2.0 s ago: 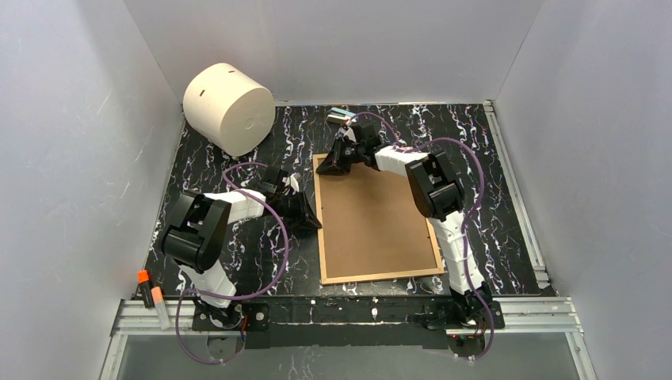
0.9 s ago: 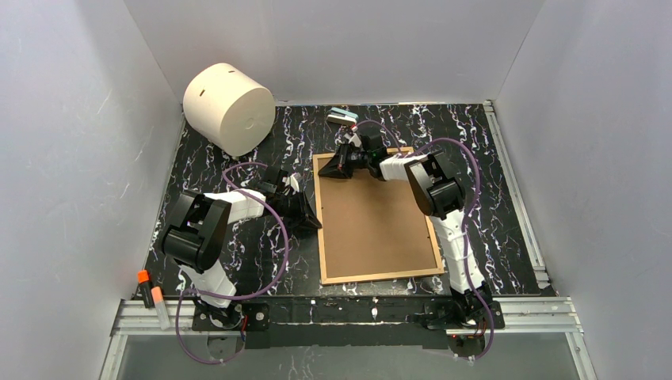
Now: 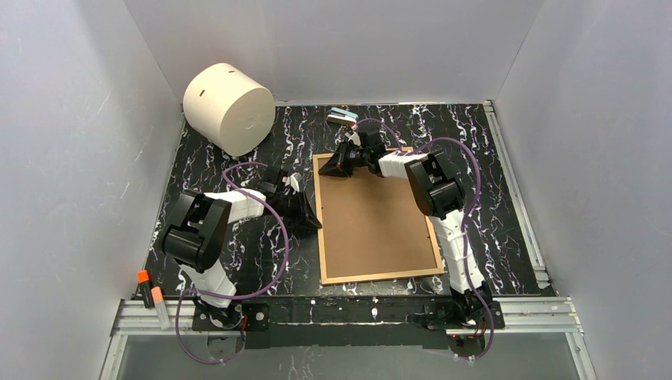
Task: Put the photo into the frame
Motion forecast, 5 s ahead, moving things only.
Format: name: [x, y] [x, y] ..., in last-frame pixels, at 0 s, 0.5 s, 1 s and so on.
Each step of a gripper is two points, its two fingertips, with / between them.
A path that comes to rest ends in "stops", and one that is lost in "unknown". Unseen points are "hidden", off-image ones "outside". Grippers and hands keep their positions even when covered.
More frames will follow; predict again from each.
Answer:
robot's left gripper: [318, 229]/[320, 228] [318, 229]/[320, 228] [317, 230]/[319, 229] [316, 226]/[321, 223] [303, 196]/[313, 190] [308, 191]/[314, 187] stops

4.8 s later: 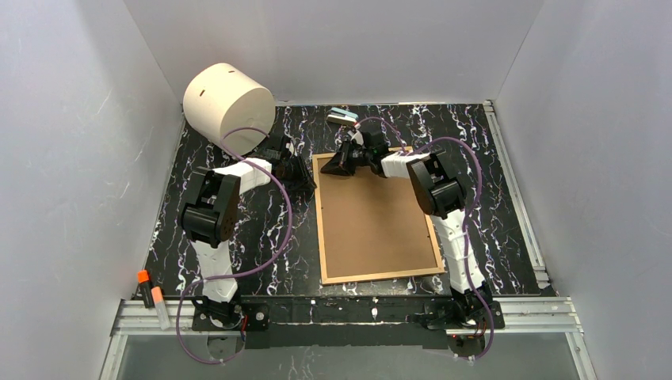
robot's left gripper: [311, 190]/[315, 188] [311, 190]/[315, 188] [311, 190]/[315, 188] [312, 191]/[315, 189] [312, 190]/[315, 189] [312, 191]/[315, 189] [312, 190]/[315, 189] [307, 195]/[317, 190] [313, 221]/[320, 217] [319, 226]/[322, 224] [319, 226]/[322, 224]
robot's right gripper: [322, 169]/[322, 170] [319, 168]/[319, 168] [318, 171]/[319, 171] [317, 170]/[317, 170] [318, 171]/[318, 171] [319, 170]/[319, 170] [322, 170]/[323, 171] [338, 199]/[342, 202] [320, 235]/[321, 235] [324, 244]/[325, 244] [324, 241]/[324, 241]

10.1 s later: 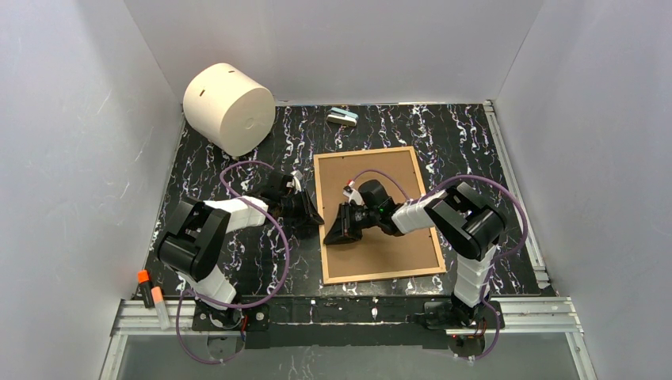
robot's left gripper: [320, 227]/[323, 225] [320, 227]/[323, 225] [320, 227]/[323, 225] [322, 225]/[325, 223] [321, 223]/[332, 218] [320, 220]/[334, 215] [324, 206]/[338, 202] [333, 176]/[346, 173] [312, 175]/[333, 170] [286, 220]/[304, 211] [299, 229]/[303, 227]
robot's right gripper: [325, 242]/[327, 243] [324, 243]/[329, 245] [326, 243]/[331, 245] [334, 234]/[342, 235] [381, 206]/[395, 213] [421, 202]/[443, 217] [412, 217]/[433, 231] [370, 250]/[389, 266] [376, 244]/[397, 258] [351, 201]/[370, 208] [332, 199]/[344, 205]

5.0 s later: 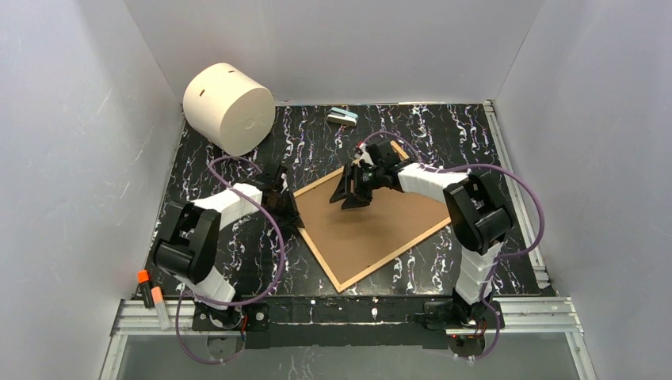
robot's left gripper: [300, 227]/[303, 225] [301, 200]/[304, 199] [297, 205]/[303, 202] [298, 207]/[300, 206] stops
robot's right gripper: [331, 200]/[342, 206] [314, 180]/[317, 183] [304, 182]/[306, 183] [299, 184]/[300, 185] [296, 188]/[297, 189] [296, 188]/[298, 189] [297, 189]/[298, 190] [296, 187]/[296, 187] [297, 191]/[297, 191] [299, 191]/[299, 191] [305, 190]/[305, 191]

